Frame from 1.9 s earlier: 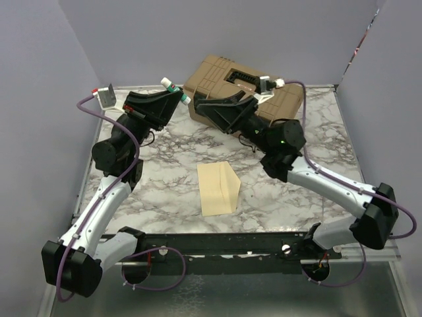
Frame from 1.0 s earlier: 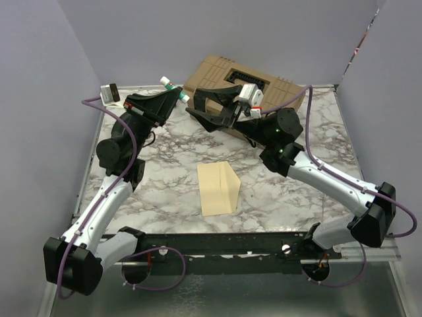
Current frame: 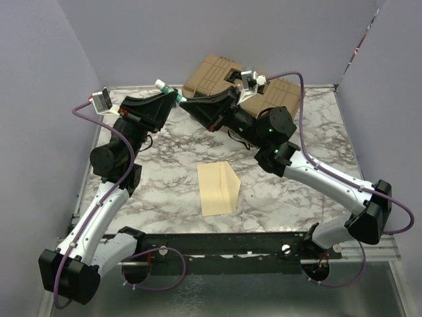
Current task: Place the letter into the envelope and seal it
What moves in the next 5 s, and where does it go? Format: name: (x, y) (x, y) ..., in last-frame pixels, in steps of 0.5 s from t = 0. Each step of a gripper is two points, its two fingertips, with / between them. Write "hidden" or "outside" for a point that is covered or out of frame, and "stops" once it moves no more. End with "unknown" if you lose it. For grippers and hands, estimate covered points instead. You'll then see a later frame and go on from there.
green and white glue stick: (170, 91) (170, 91) (170, 90) (170, 89) (177, 93) (185, 93) (188, 93) (195, 94) (195, 95) hidden hidden
robot's left gripper: (174, 89)/(174, 90) (175, 88)/(175, 89) (176, 88)/(175, 88) (174, 86)/(173, 86) (172, 78)/(176, 73) (180, 87)/(182, 84) (183, 87)/(183, 86) (190, 88)/(190, 87) (189, 90)/(188, 89) (188, 100)/(183, 88) (188, 127)/(192, 119)
robot's right gripper: (184, 100)/(184, 99) (183, 107)/(195, 84) (174, 99)/(182, 85) (174, 93)/(177, 89) (181, 98)/(184, 94) (189, 98)/(192, 94) (190, 100)/(193, 95) (180, 102)/(189, 84) (183, 96)/(187, 88) (189, 82)/(193, 77) (213, 104)/(217, 103)

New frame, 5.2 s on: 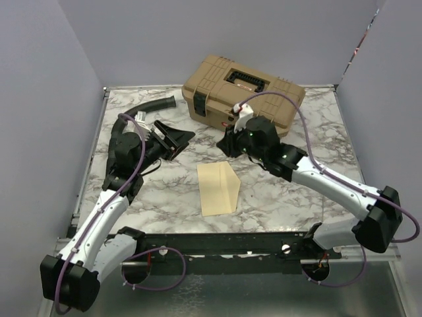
robot's left gripper: (189, 141)/(194, 133) (201, 167)/(205, 163) (211, 173)/(212, 173) (209, 178)/(210, 177) (209, 178)/(209, 178) (211, 177)/(211, 177) stops
robot's right gripper: (218, 144)/(221, 142) (215, 185)/(218, 183) (216, 181)/(220, 179) (215, 183)/(218, 181) (215, 187)/(218, 185) (217, 182)/(220, 181) (216, 179)/(219, 177) (215, 191)/(218, 188) (215, 188)/(218, 186) (218, 177)/(222, 176) (217, 190)/(220, 188)

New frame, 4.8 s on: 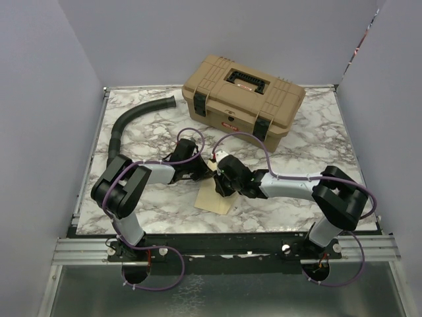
robot's left gripper: (213, 177)/(213, 177) (213, 177)/(213, 177) (213, 177)/(213, 177) (213, 177)/(213, 177) (213, 177)/(213, 177) (210, 176)/(211, 176) (206, 168)/(214, 164) (194, 169)/(205, 165) (193, 173)/(204, 169) (198, 174)/(202, 173) (204, 187)/(204, 187)
robot's right gripper: (217, 190)/(220, 188) (220, 181)/(223, 179) (219, 180)/(222, 178) (218, 189)/(221, 187) (220, 178)/(223, 176) (223, 161)/(226, 160) (253, 173)/(256, 174) (256, 180)/(258, 183) (255, 176)/(260, 188) (260, 177)/(261, 179) (251, 186)/(251, 187)

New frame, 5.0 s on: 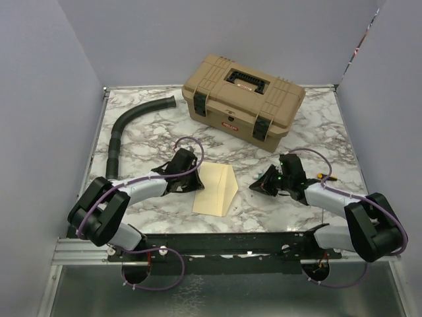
robot's right gripper: (251, 186)/(251, 186) (234, 185)/(234, 185) (221, 178)/(222, 179) (218, 183)/(218, 183) (217, 183)/(217, 183) (214, 184)/(216, 184) (215, 186)/(217, 186) (212, 187)/(214, 186) (210, 185)/(211, 185) (212, 191)/(212, 190) (206, 198)/(207, 198)

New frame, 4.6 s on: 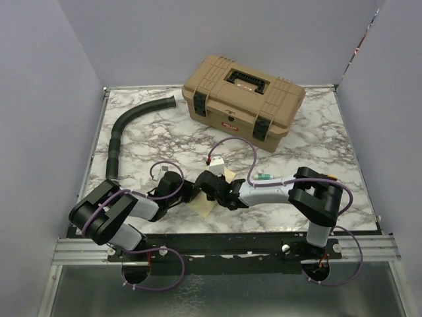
cream envelope: (212, 189) (207, 193) (203, 197) (203, 197) (204, 197) (210, 201) stops
robot's left gripper: (202, 187)/(202, 187) (202, 186)/(202, 186) (194, 183)/(194, 183) (196, 203)/(196, 203) (200, 204)/(200, 204) (201, 202)/(201, 202) (202, 200)/(202, 200) (202, 199)/(202, 199) (202, 196)/(202, 196) (194, 189)/(194, 189) (190, 185)/(190, 185)
robot's right gripper: (211, 192)/(212, 192) (206, 198)/(207, 198) (204, 202)/(205, 202) (204, 202)/(205, 202) (204, 202)/(205, 202) (212, 205)/(215, 204) (212, 204)/(215, 203) (211, 203)/(212, 203) (218, 209)/(219, 209) (222, 212)/(223, 211) (205, 194)/(206, 193)

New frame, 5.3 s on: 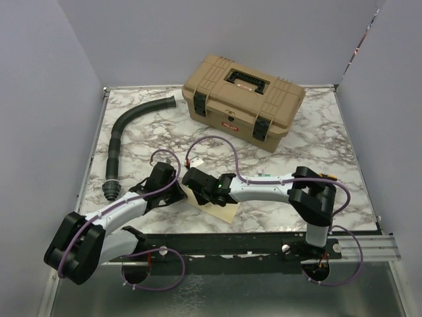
cream envelope: (212, 201) (213, 201) (213, 201) (213, 201) (213, 201) (213, 202) (213, 206) (213, 214) (216, 215) (216, 215) (218, 210)
robot's left gripper: (187, 195)/(187, 195) (187, 193)/(187, 193) (187, 193)/(187, 193) (188, 192)/(188, 192) (188, 192)/(188, 192) (188, 191)/(188, 191) (189, 191)/(189, 191) (186, 183)/(186, 183) (188, 168)/(188, 168) (208, 195)/(210, 195) (207, 194)/(208, 194)
robot's right gripper: (199, 196)/(200, 195) (195, 197)/(197, 195) (198, 199)/(201, 197) (205, 200)/(207, 199) (210, 202)/(213, 201) (212, 205)/(214, 204) (213, 214)/(216, 211) (217, 220)/(218, 219) (223, 205)/(228, 203) (257, 178)/(268, 180) (270, 175)/(284, 179)

